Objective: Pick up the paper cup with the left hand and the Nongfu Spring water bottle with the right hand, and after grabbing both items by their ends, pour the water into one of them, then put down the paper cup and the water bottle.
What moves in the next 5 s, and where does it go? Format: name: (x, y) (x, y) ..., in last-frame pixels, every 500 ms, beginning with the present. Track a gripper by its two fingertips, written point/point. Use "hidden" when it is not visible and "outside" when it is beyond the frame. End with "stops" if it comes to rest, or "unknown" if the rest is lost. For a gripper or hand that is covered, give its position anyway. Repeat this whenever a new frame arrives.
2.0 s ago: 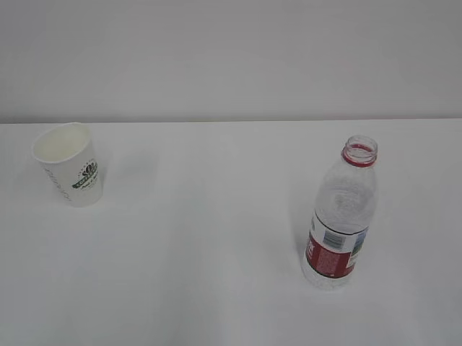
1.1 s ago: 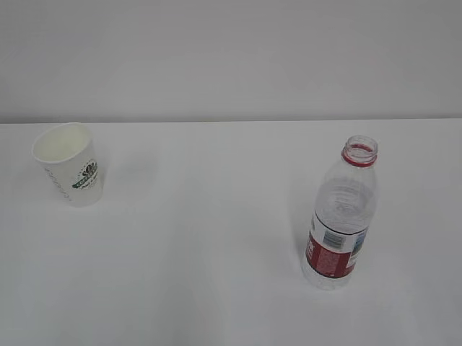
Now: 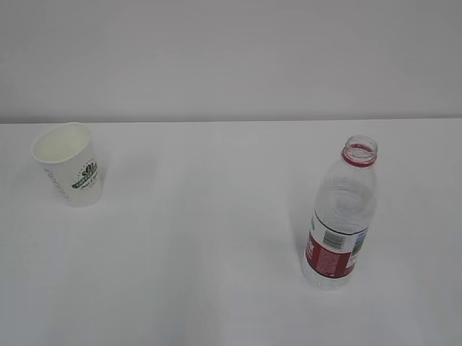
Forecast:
robot's right gripper: outside outside outside outside outside outside outside outside outside (446, 122)/outside (430, 173)/outside

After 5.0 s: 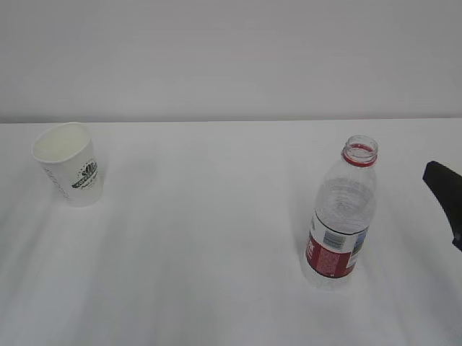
robot's left gripper: outside outside outside/(23, 168) (19, 175)/(49, 185) (32, 206)/(60, 216) stops
robot's right gripper: (430, 173)/outside (413, 210)/(458, 191) (372, 258)/(408, 236) (363, 287)/(396, 261) (356, 286)/(389, 260) (339, 269)/(373, 241) (334, 254)/(368, 227) (318, 257)/(348, 231) (310, 247)/(339, 221) (310, 240)/(332, 219) (312, 238)/(332, 220)

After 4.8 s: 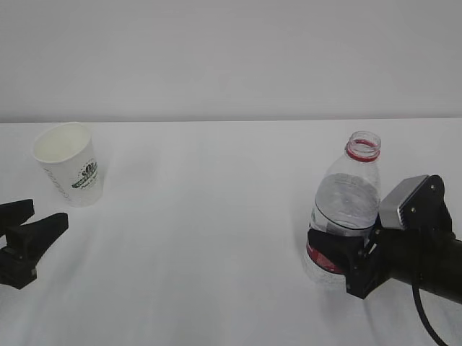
clear water bottle with red label: (344, 210) (348, 205) (372, 198) (412, 188) (445, 180) (443, 181) (440, 181) (438, 181) stops
robot's left gripper: (33, 206)/(61, 217) (33, 206)/(61, 217) (33, 206)/(61, 217) (30, 205)/(58, 214) (14, 201)/(43, 207) (18, 198)/(56, 203) (38, 196)/(76, 200) (43, 191)/(80, 195) (51, 186)/(87, 189) (63, 177)/(98, 180) (65, 175)/(101, 177)
robot's right gripper: (312, 239)/(331, 220) (314, 235)/(334, 218) (333, 212)/(357, 199) (379, 196)/(409, 191) (412, 196)/(445, 194) (408, 196)/(441, 194) (406, 197)/(439, 194) (406, 197)/(439, 194) (401, 198)/(433, 194) stops

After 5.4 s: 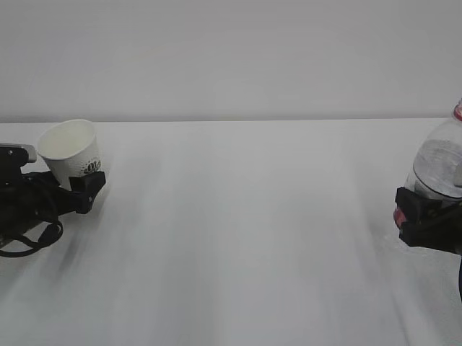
white paper cup: (73, 160) (74, 160) (76, 160) (78, 160) (86, 162) (119, 170) (159, 182) (200, 200) (239, 223) (265, 229) (283, 219)
clear water bottle with red label: (435, 181) (435, 181) (435, 181) (435, 181) (435, 181) (435, 181) (435, 181) (435, 181) (438, 185) (446, 187) (456, 182)
robot's left gripper: (65, 175)/(101, 176) (66, 174)/(102, 177) (67, 163)/(103, 166) (70, 163)/(99, 166) (80, 165)/(107, 169) (120, 168)/(144, 179) (164, 179)/(186, 194) (196, 193)/(217, 212) (249, 226)/(270, 255) (266, 216)/(288, 243) (285, 216)/(305, 246)
robot's right gripper: (401, 198)/(433, 194) (401, 198)/(433, 194) (401, 198)/(433, 194) (401, 198)/(433, 194) (401, 198)/(433, 194) (401, 198)/(433, 194) (401, 198)/(433, 194) (402, 198)/(434, 194) (402, 199)/(434, 195) (415, 197)/(449, 193) (439, 178)/outside

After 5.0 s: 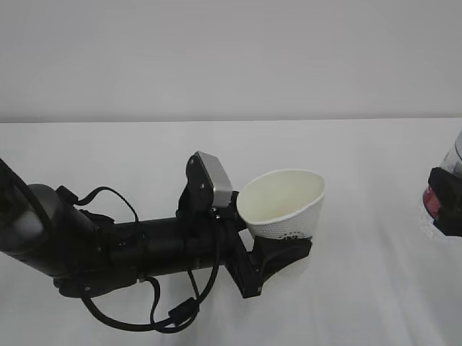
white paper cup: (282, 218) (294, 236) (329, 240) (339, 249) (343, 247) (344, 249) (346, 254) stops
clear water bottle with red label: (456, 182) (459, 189) (458, 187) (458, 183) (459, 179) (459, 167) (458, 165) (458, 163) (457, 161) (453, 163) (450, 165)
robot's left gripper: (284, 214)/(305, 243) (294, 231)/(314, 264) (326, 228)/(348, 263) (335, 244)/(358, 281) (339, 243)/(361, 280) (340, 245)/(361, 282) (342, 251)/(362, 290) stops
robot's right gripper: (437, 177)/outside (441, 183)/outside (439, 187)/outside (438, 187)/outside (439, 189)/outside (441, 189)/outside (444, 188)/outside (445, 186)/outside (447, 174)/outside (450, 176)/outside (452, 176)/outside

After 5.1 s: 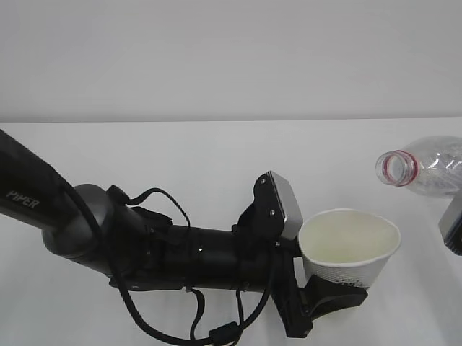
clear water bottle with red label: (449, 166) (449, 161) (445, 160) (442, 159) stops
robot's right gripper: (452, 175)/outside (455, 165)/outside (446, 172)/outside (445, 158)/outside (449, 160)/outside stops

